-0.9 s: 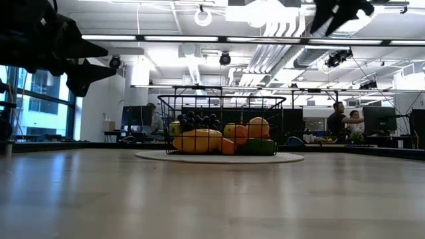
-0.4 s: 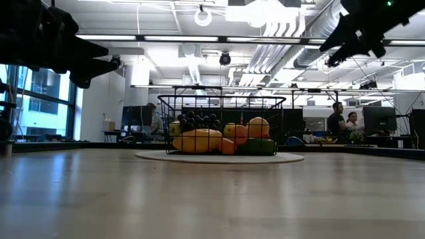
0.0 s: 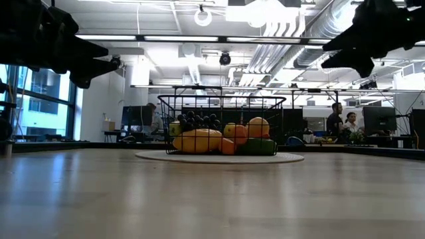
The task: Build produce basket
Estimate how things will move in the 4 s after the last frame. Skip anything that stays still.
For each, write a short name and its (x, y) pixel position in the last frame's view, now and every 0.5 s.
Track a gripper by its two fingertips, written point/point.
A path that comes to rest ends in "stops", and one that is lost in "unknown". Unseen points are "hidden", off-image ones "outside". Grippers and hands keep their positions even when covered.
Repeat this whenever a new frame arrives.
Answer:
robot's right gripper: (321, 52)/(321, 66) (336, 53)/(326, 71) (346, 46)/(331, 64) (344, 50)/(330, 69) stops

